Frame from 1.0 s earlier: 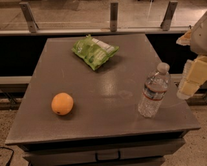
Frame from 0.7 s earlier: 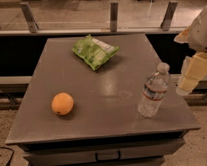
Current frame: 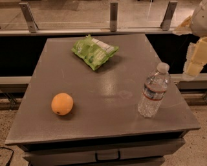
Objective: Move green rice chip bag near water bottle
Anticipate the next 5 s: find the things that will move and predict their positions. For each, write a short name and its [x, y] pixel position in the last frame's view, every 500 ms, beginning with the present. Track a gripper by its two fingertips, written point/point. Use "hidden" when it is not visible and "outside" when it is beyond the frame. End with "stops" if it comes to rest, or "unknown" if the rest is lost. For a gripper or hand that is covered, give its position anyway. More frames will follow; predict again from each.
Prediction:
robot gripper with tan fingers: [187, 78]/[174, 32] [186, 74]/[175, 31] [173, 69]/[168, 31] [154, 64]/[157, 32] [136, 59]/[146, 33] [122, 59]/[133, 34] [108, 58]/[119, 36] [99, 58]/[109, 37] [96, 58]/[106, 40] [94, 60]/[103, 44] [93, 61]/[99, 50]

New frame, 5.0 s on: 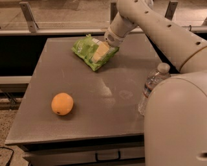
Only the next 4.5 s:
green rice chip bag: [95, 53] [97, 52] [101, 53] [109, 55] [118, 58] [124, 62] [129, 67] [129, 69] [130, 72] [132, 72]
robot gripper with tan fingers: [93, 61]/[99, 50] [96, 60]/[99, 54] [101, 60]/[103, 55] [110, 61]/[112, 57] [119, 63]/[120, 59] [126, 65]/[127, 62] [130, 70]/[131, 66] [131, 74]/[133, 69] [133, 76]/[135, 69] [134, 77]/[137, 66]

